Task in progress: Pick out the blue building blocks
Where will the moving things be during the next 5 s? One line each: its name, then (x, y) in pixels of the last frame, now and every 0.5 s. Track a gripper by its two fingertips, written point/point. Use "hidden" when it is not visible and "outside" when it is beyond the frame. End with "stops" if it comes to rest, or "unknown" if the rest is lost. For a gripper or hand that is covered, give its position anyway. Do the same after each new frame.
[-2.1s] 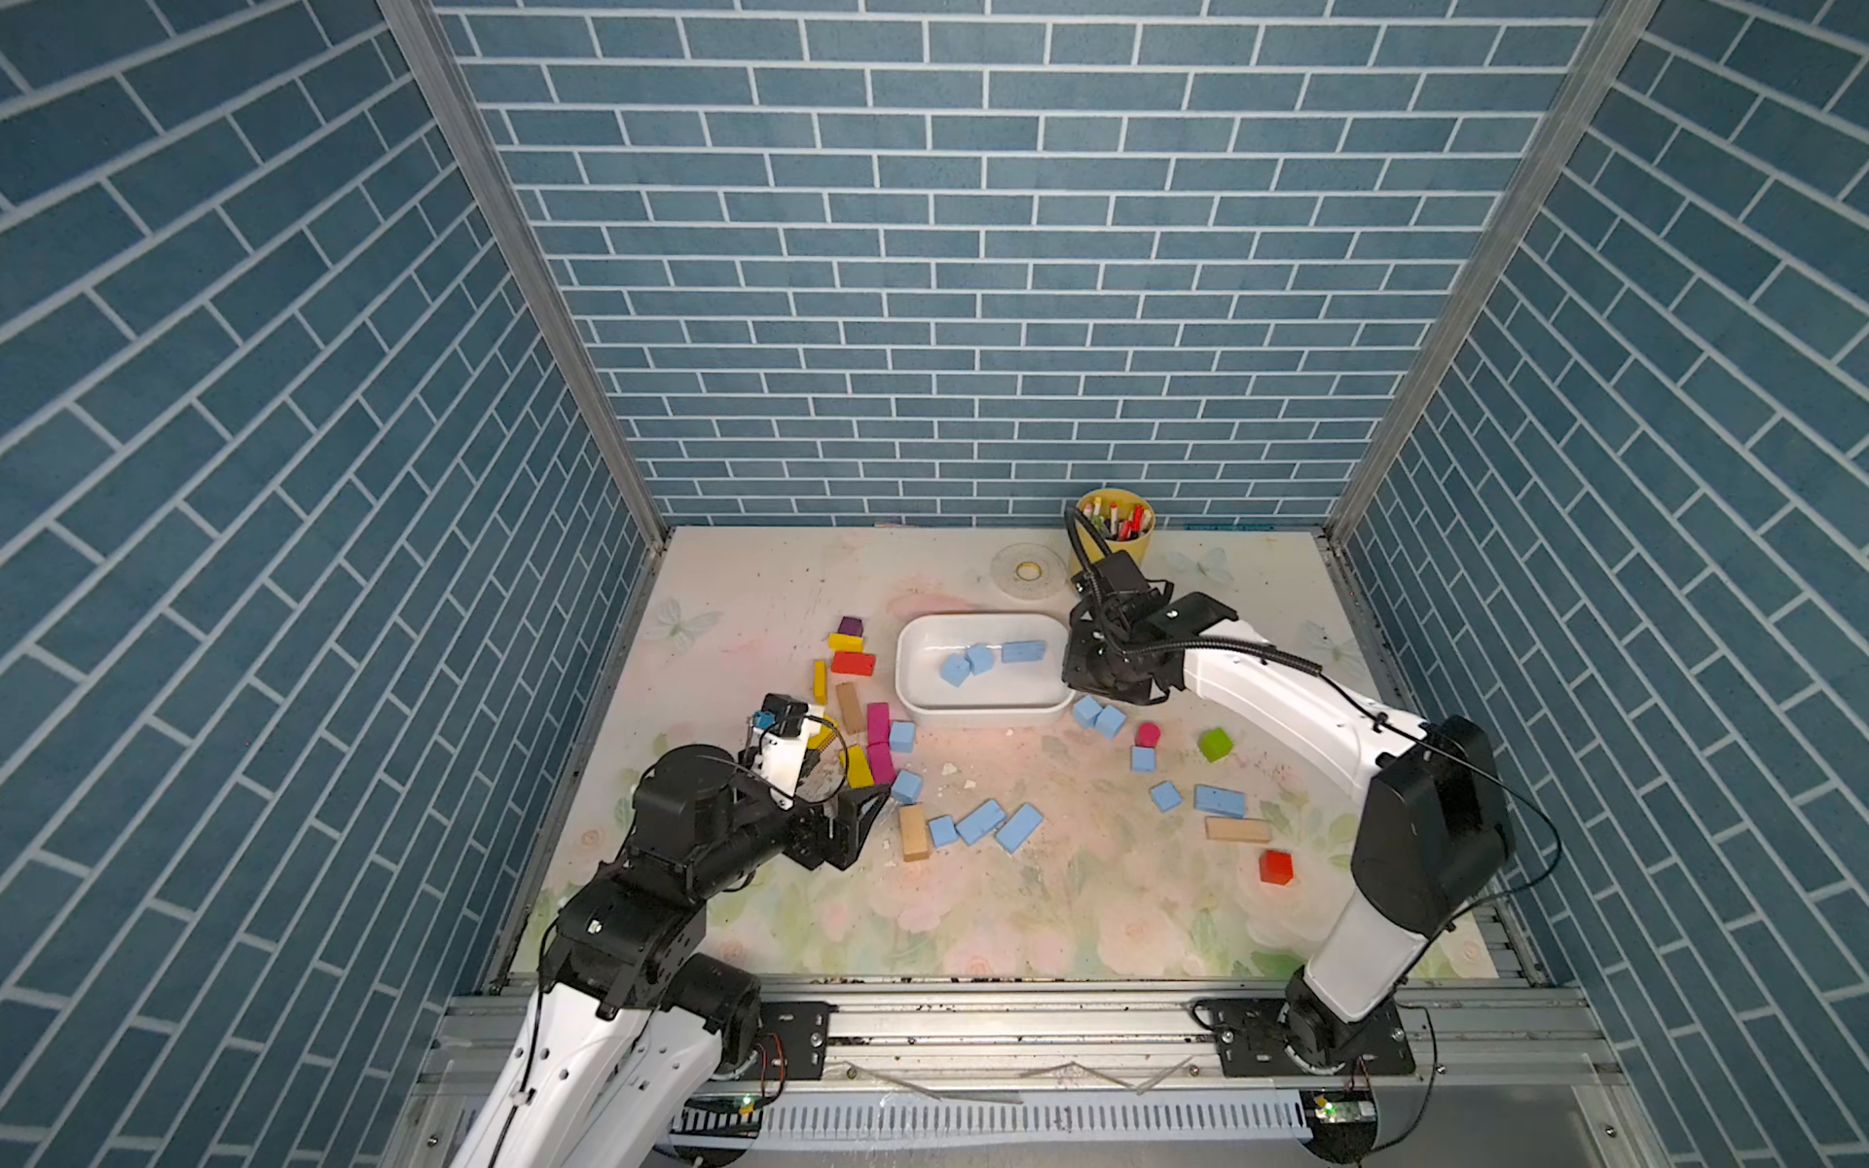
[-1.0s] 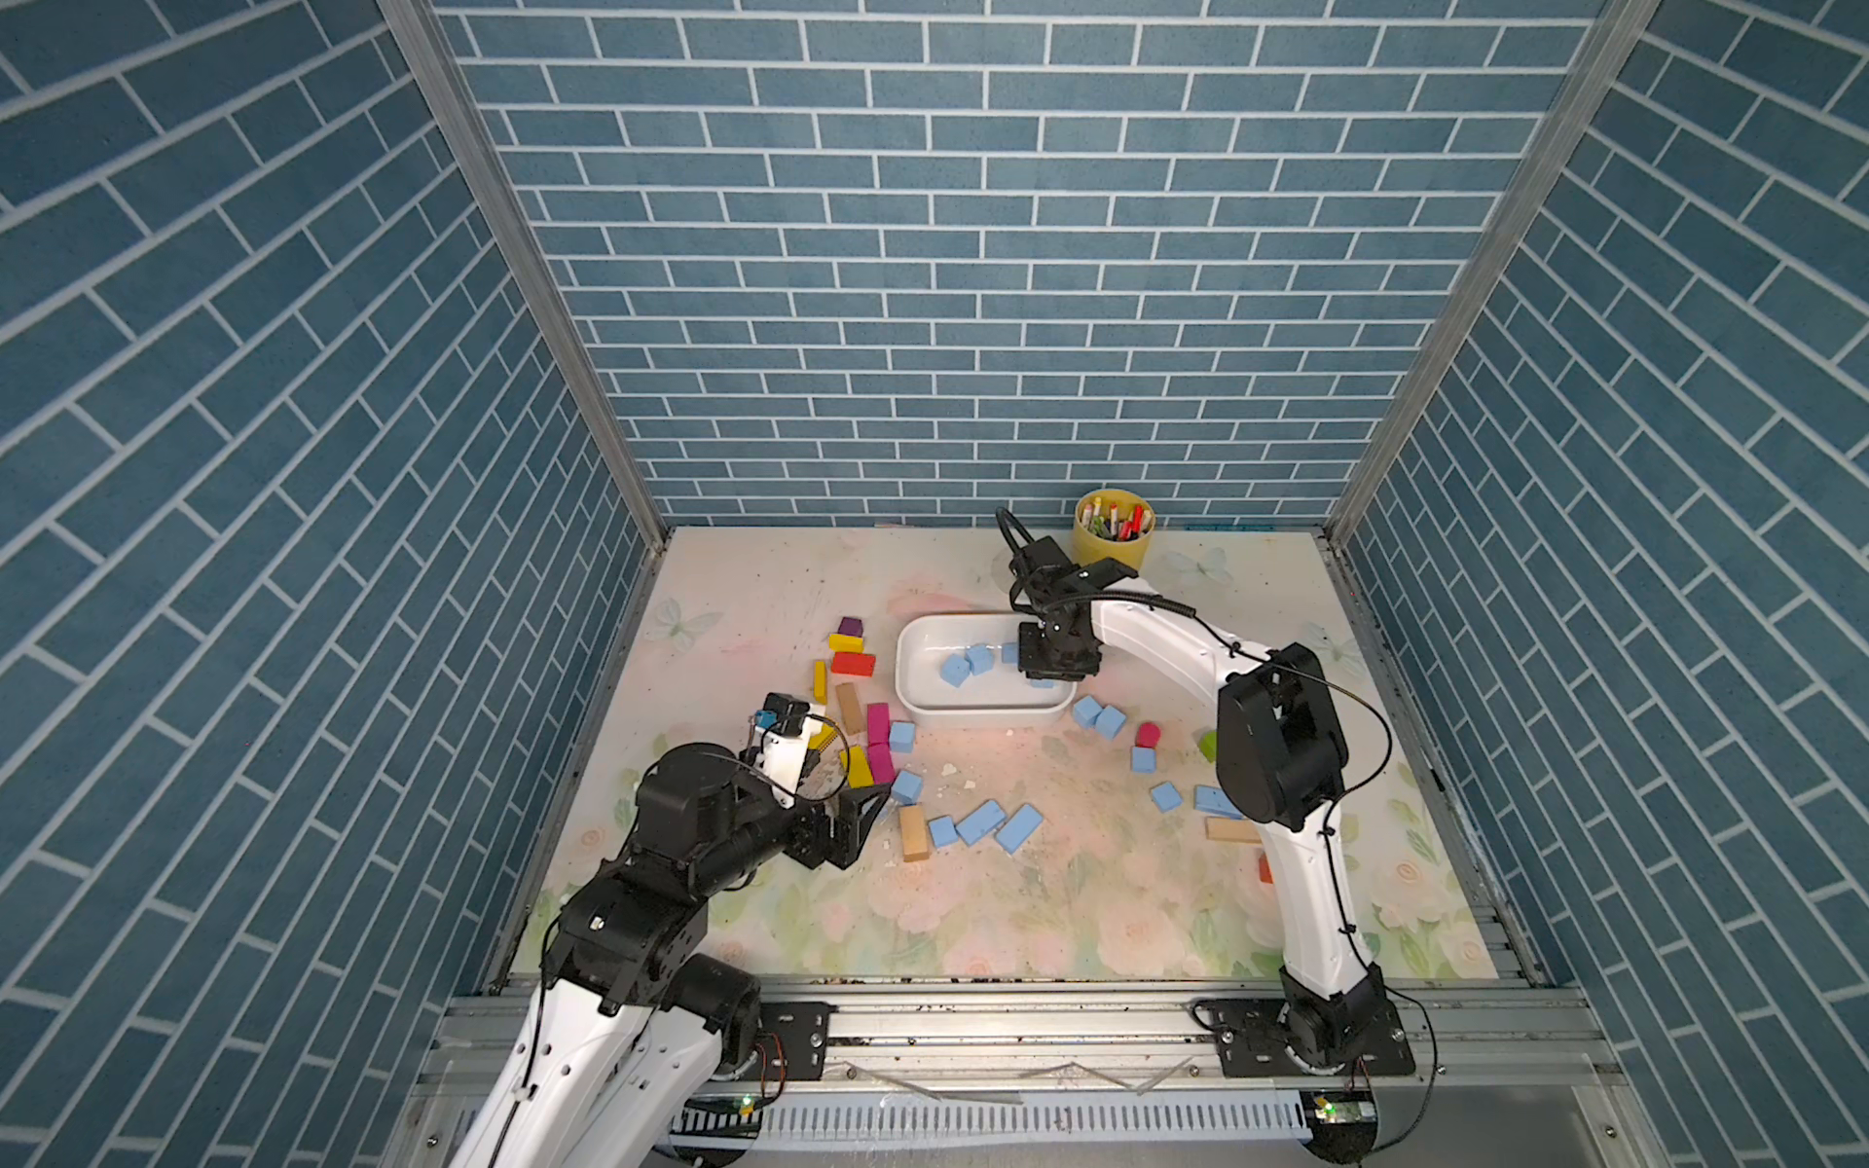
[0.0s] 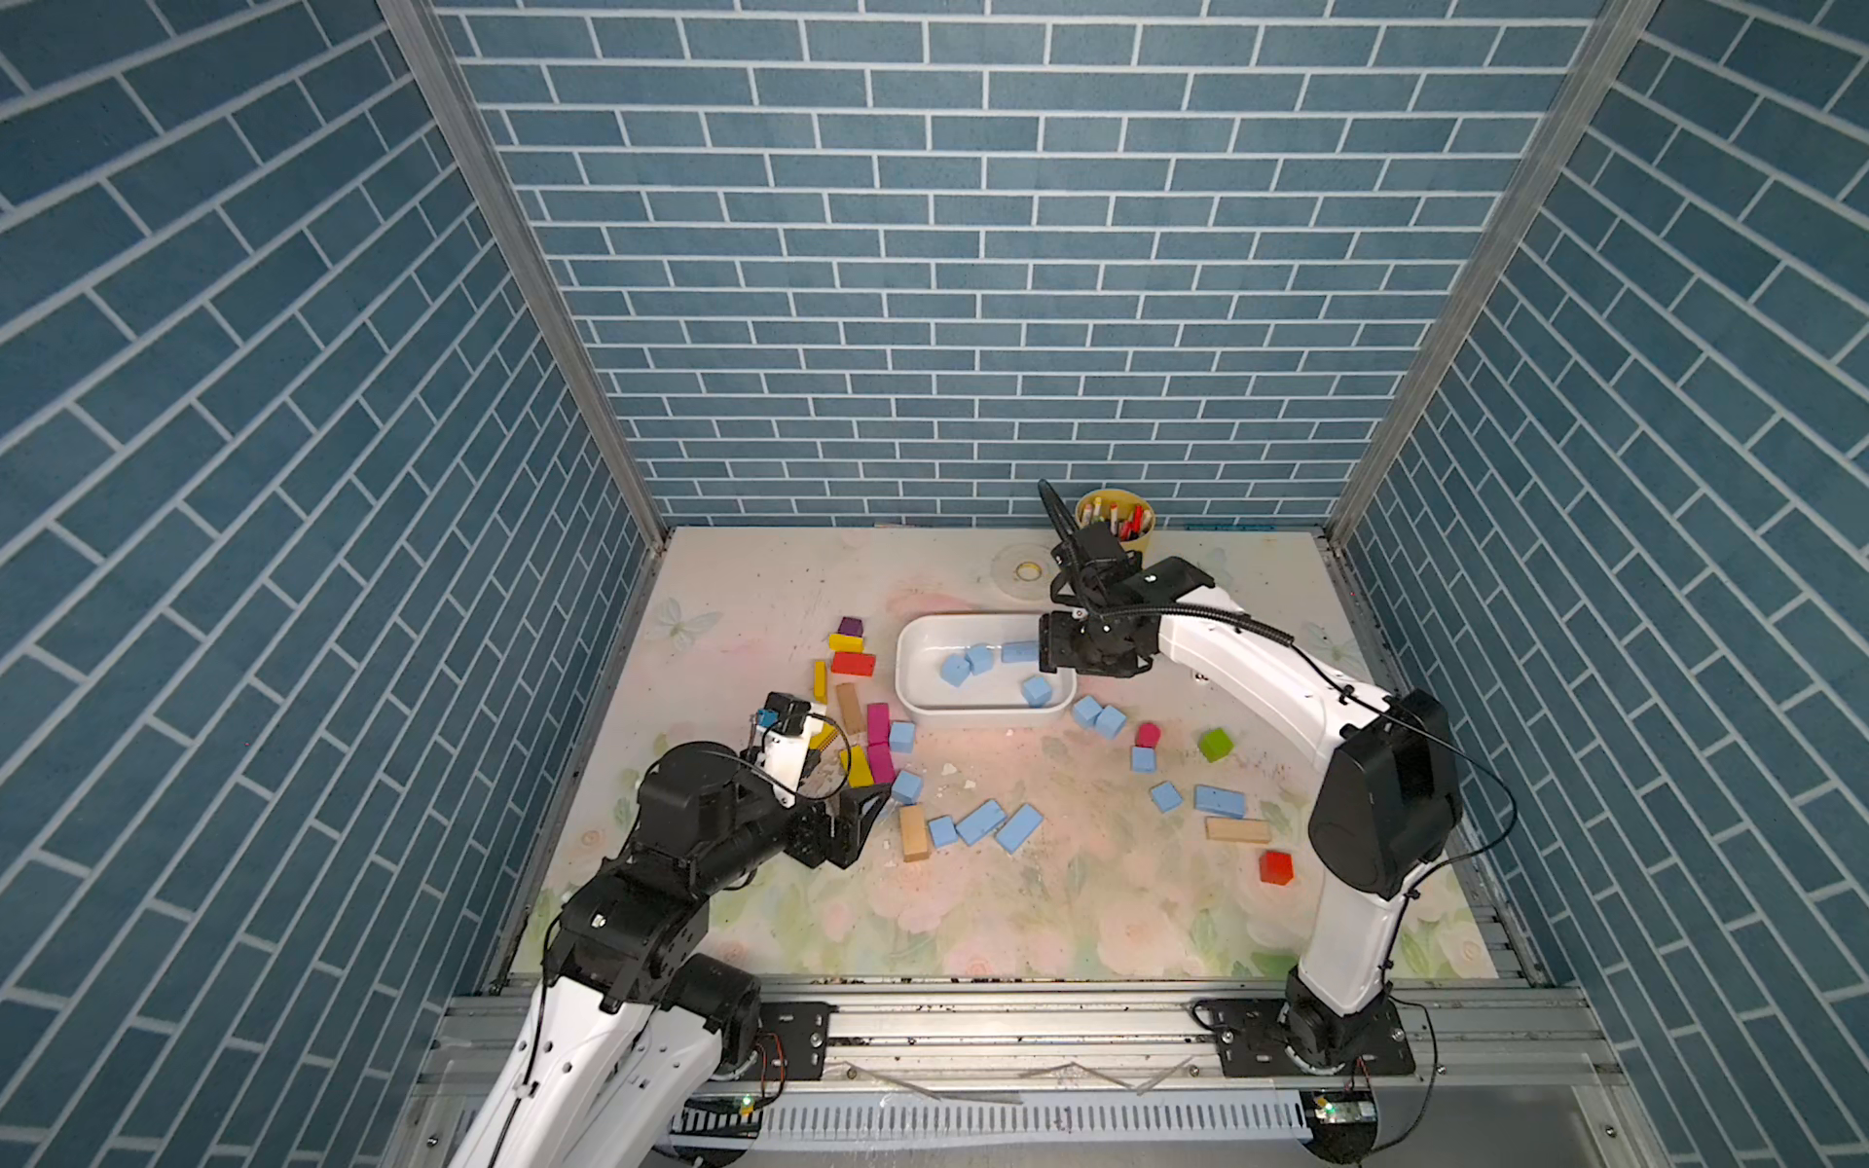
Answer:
robot's right gripper: (1040, 660)/(1091, 664) (1078, 691)/(1143, 691) (1081, 705)/(1146, 690) (1062, 723)/(1110, 700) (1075, 723)/(1112, 705) (1074, 717)/(1102, 702) (1074, 718)/(1097, 706) (1078, 713)/(1095, 704) (1094, 702)/(1111, 693) (1092, 693)/(1110, 685) (1037, 673)/(1055, 665)

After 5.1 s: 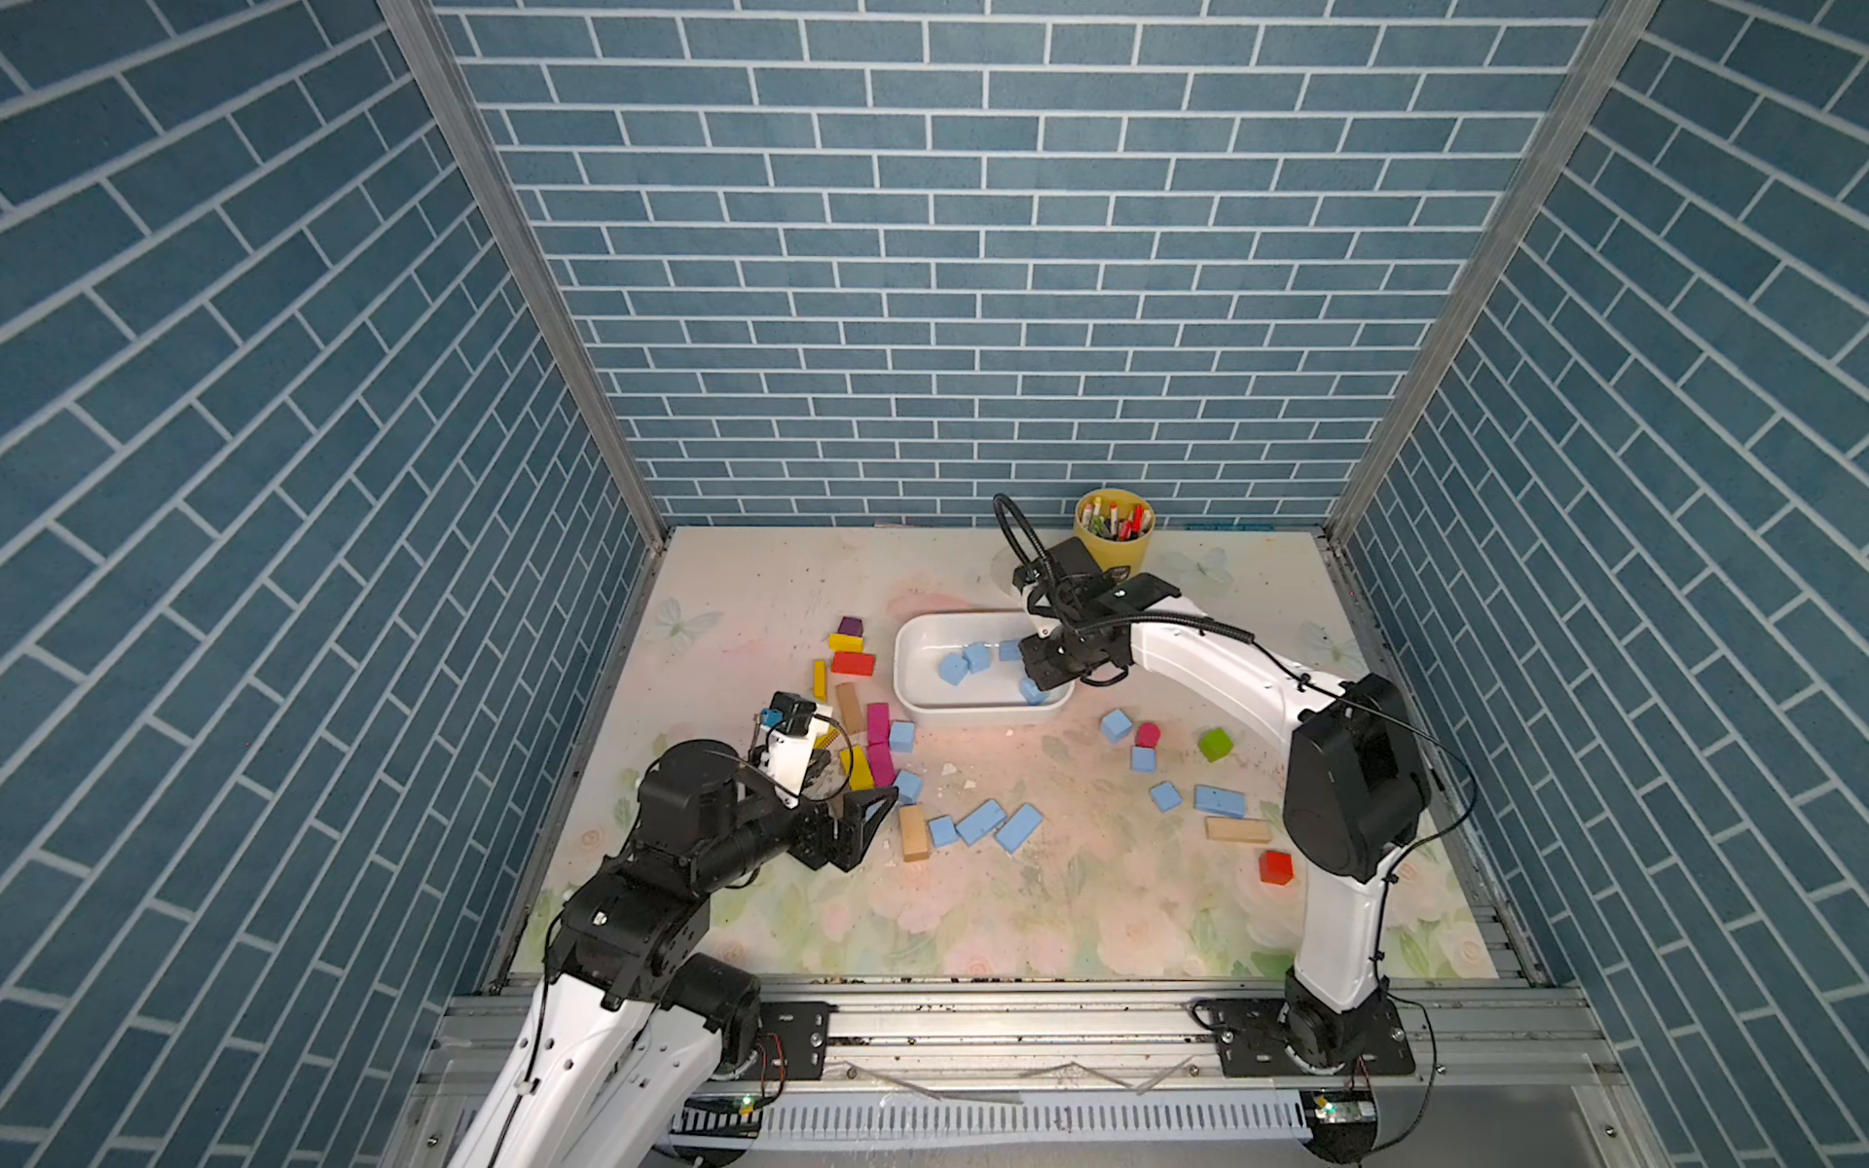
robot's left gripper: (833, 757)/(897, 792) (833, 757)/(897, 792) (833, 757)/(897, 793) (833, 757)/(897, 793) (821, 758)/(889, 786) (783, 761)/(860, 775) (786, 704)/(866, 710) (835, 695)/(907, 710) (860, 711)/(918, 738) (879, 718)/(924, 735) (893, 723)/(924, 734)
robot's right gripper: (1026, 673)/(1044, 665) (960, 650)/(978, 643) (930, 640)/(948, 634) (919, 646)/(950, 638) (926, 647)/(970, 629) (985, 691)/(1041, 657) (1012, 736)/(1066, 692) (1024, 742)/(1078, 696) (1034, 732)/(1091, 689) stops

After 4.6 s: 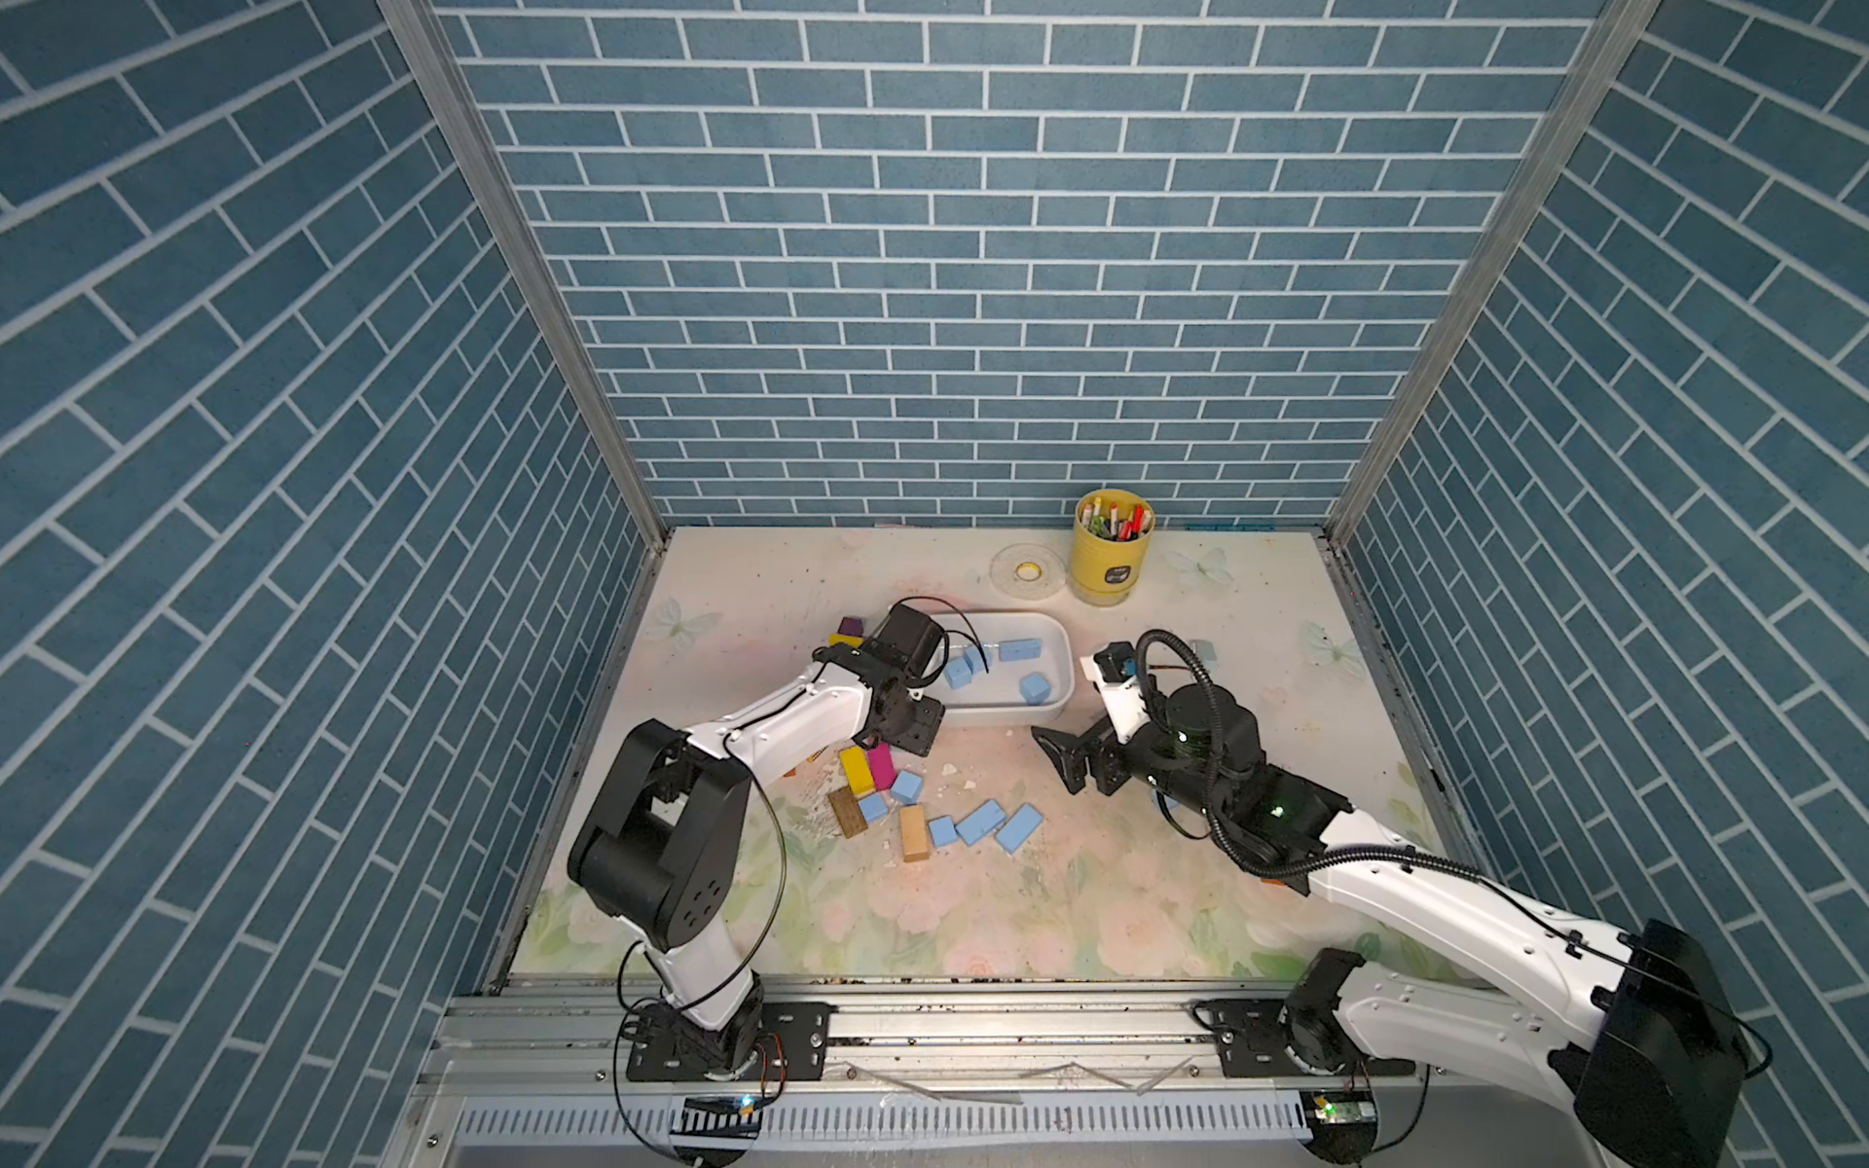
robot's left gripper: (884, 716)/(926, 733) (893, 725)/(921, 736) (896, 728)/(916, 736) (889, 717)/(911, 723) (900, 654)/(924, 657) (919, 677)/(941, 679) (916, 681)/(949, 683) (914, 654)/(967, 659) (878, 689)/(950, 712) (877, 736)/(939, 771) (885, 764)/(931, 795)

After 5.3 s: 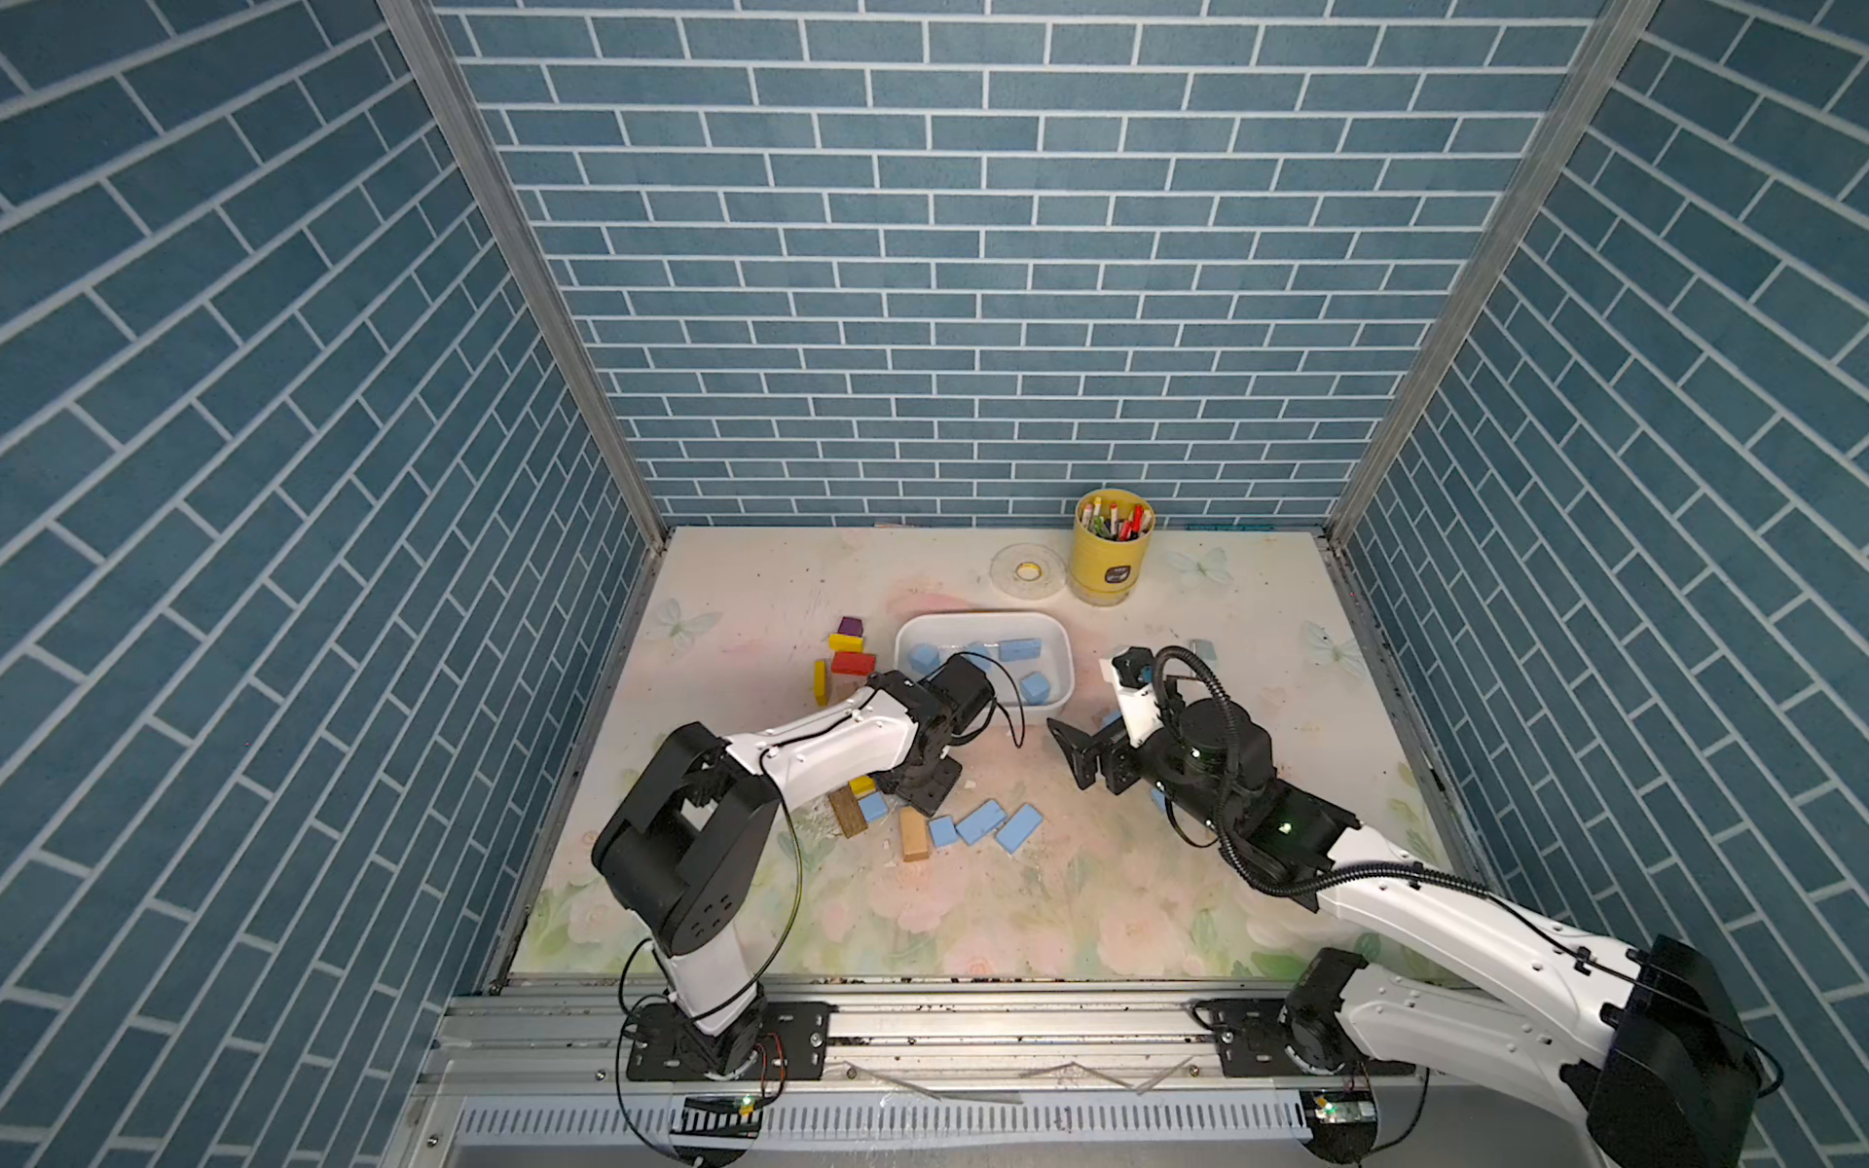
robot's left gripper: (890, 772)/(926, 797) (896, 778)/(921, 795) (901, 772)/(921, 785) (935, 688)/(958, 698) (995, 671)/(1018, 677) (1024, 675)/(1045, 675) (1026, 672)/(1063, 670) (1013, 647)/(1068, 646) (1022, 660)/(1068, 662) (1022, 666)/(1060, 669) (1031, 673)/(1054, 675)

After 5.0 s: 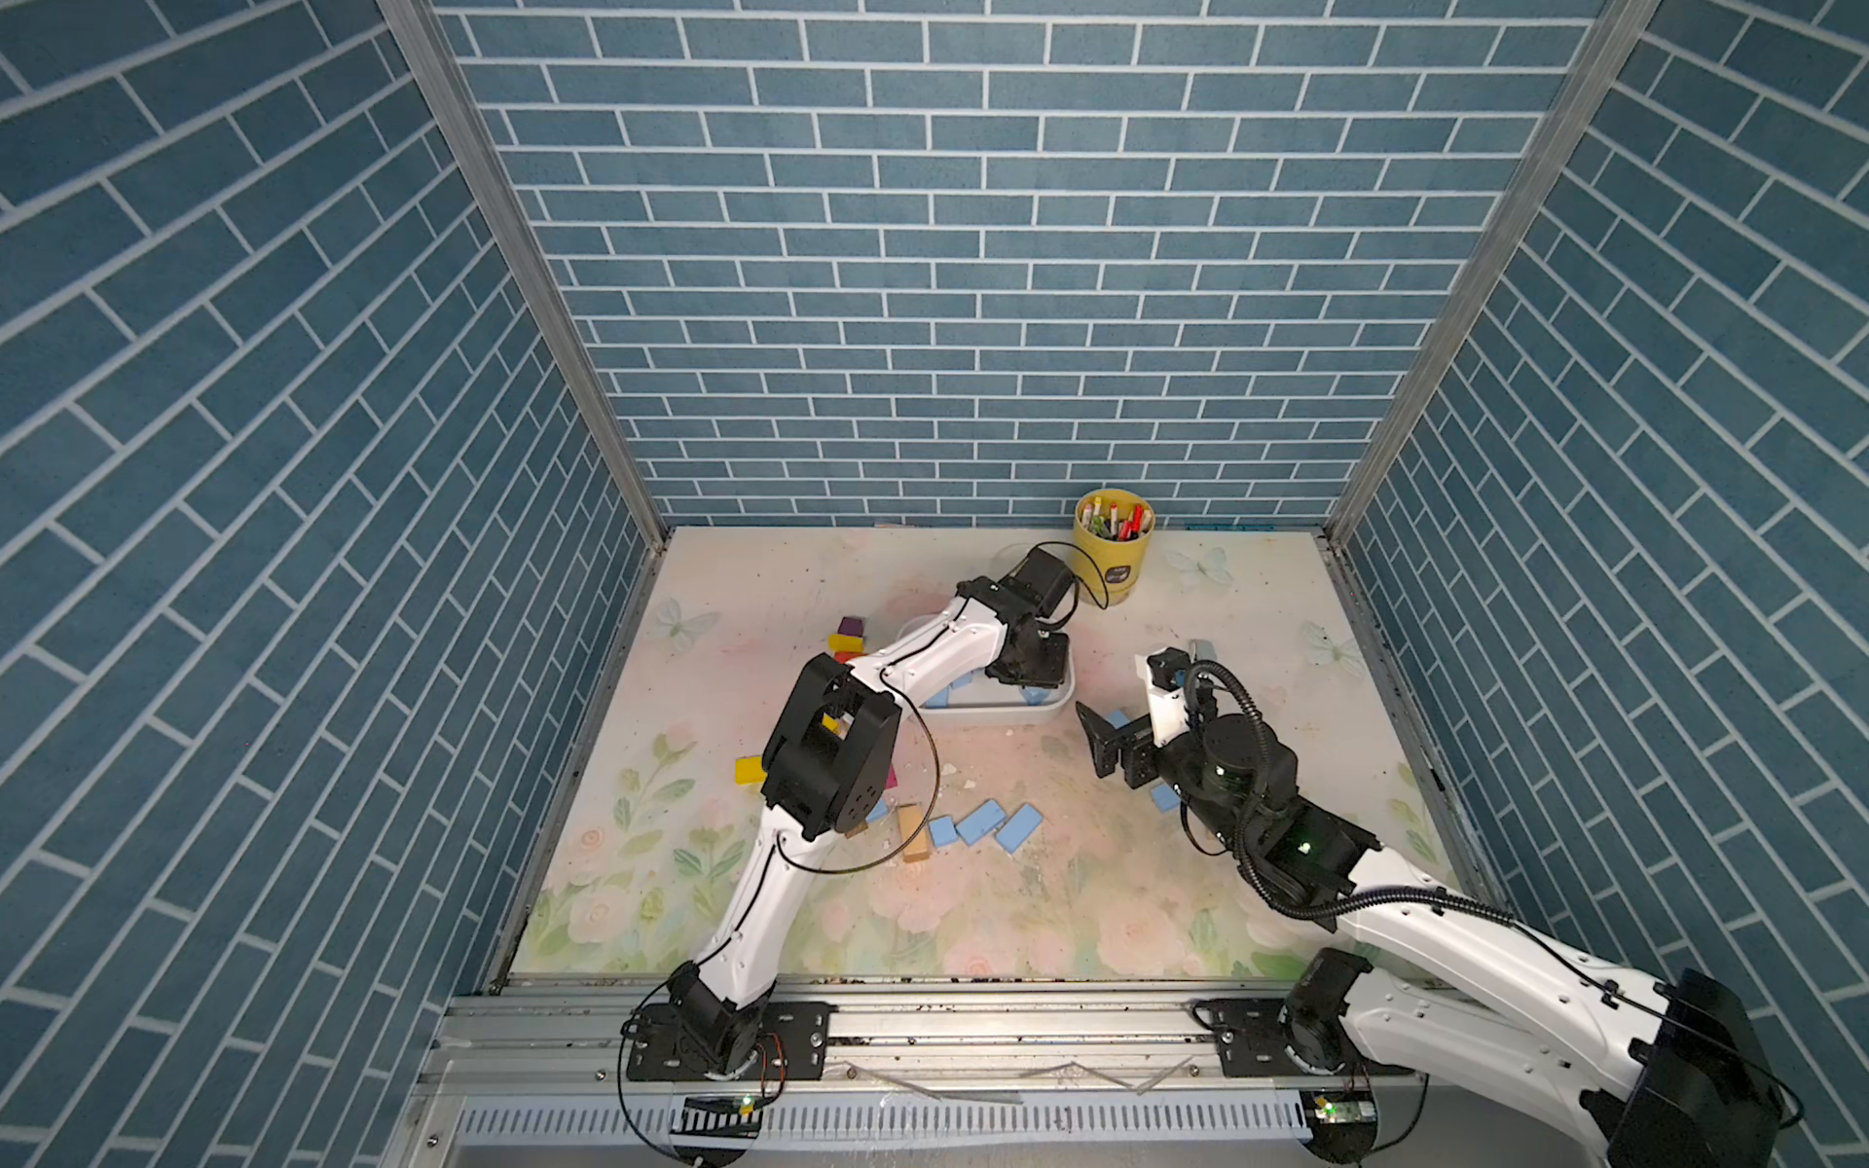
robot's left gripper: (1031, 673)/(1054, 675) (1012, 671)/(1034, 673) (958, 640)/(980, 640) (940, 636)/(964, 635) (924, 640)/(975, 638) (892, 647)/(961, 644) (847, 694)/(923, 708) (847, 738)/(914, 777) (852, 751)/(916, 795) stops
robot's right gripper: (1078, 706)/(1149, 672) (1078, 706)/(1149, 673) (1078, 706)/(1149, 673) (1078, 706)/(1149, 673) (1078, 706)/(1149, 673) (1079, 705)/(1150, 673) (1105, 696)/(1178, 679) (1122, 692)/(1185, 684) (1103, 715)/(1150, 703) (1102, 732)/(1135, 721) (1102, 731)/(1125, 724)

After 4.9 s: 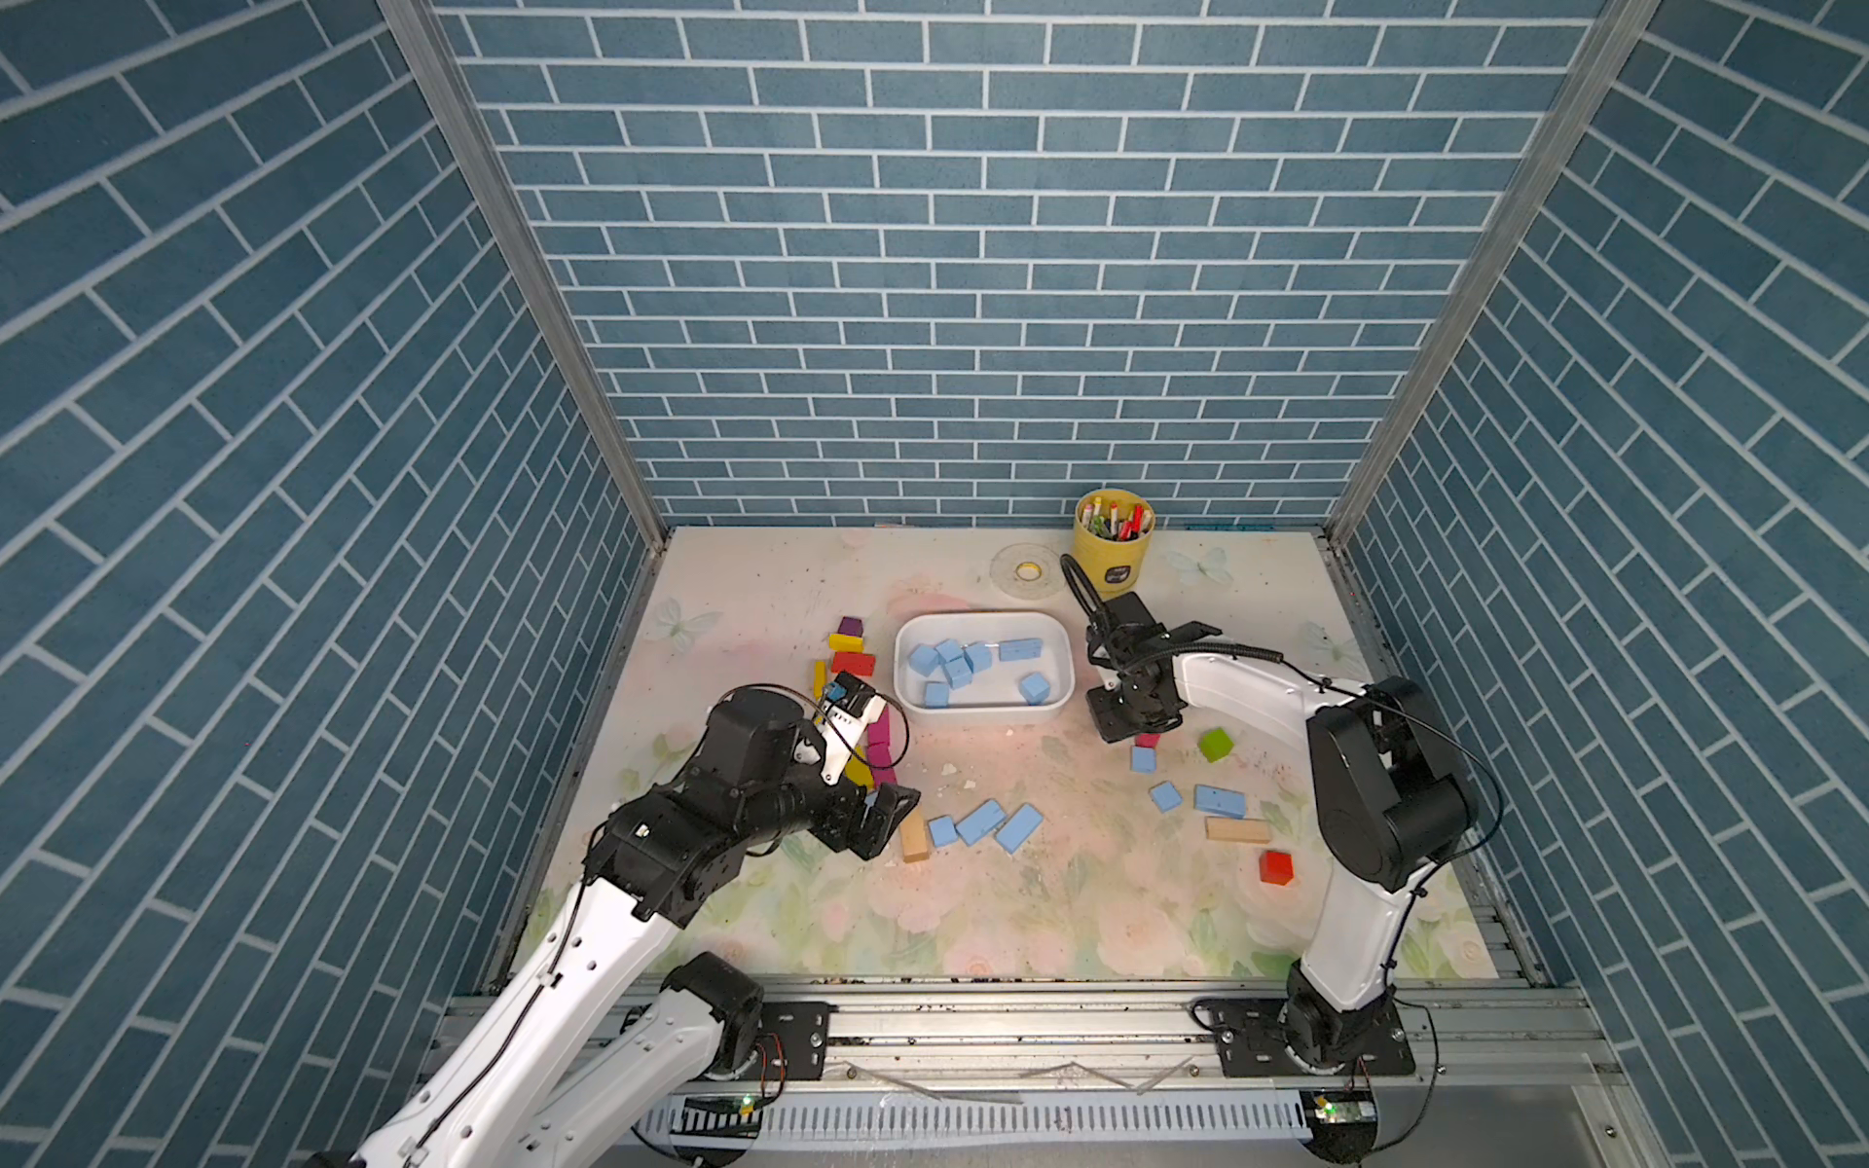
robot's right gripper: (1102, 729)/(1126, 721) (1104, 731)/(1123, 725) (1093, 679)/(1113, 675) (1028, 651)/(1047, 646) (1026, 655)/(1044, 649) (1012, 659)/(1056, 648) (1019, 654)/(1076, 639) (1035, 740)/(1099, 710) (1011, 820)/(1066, 770) (1002, 855)/(1051, 801) (998, 851)/(1039, 805)

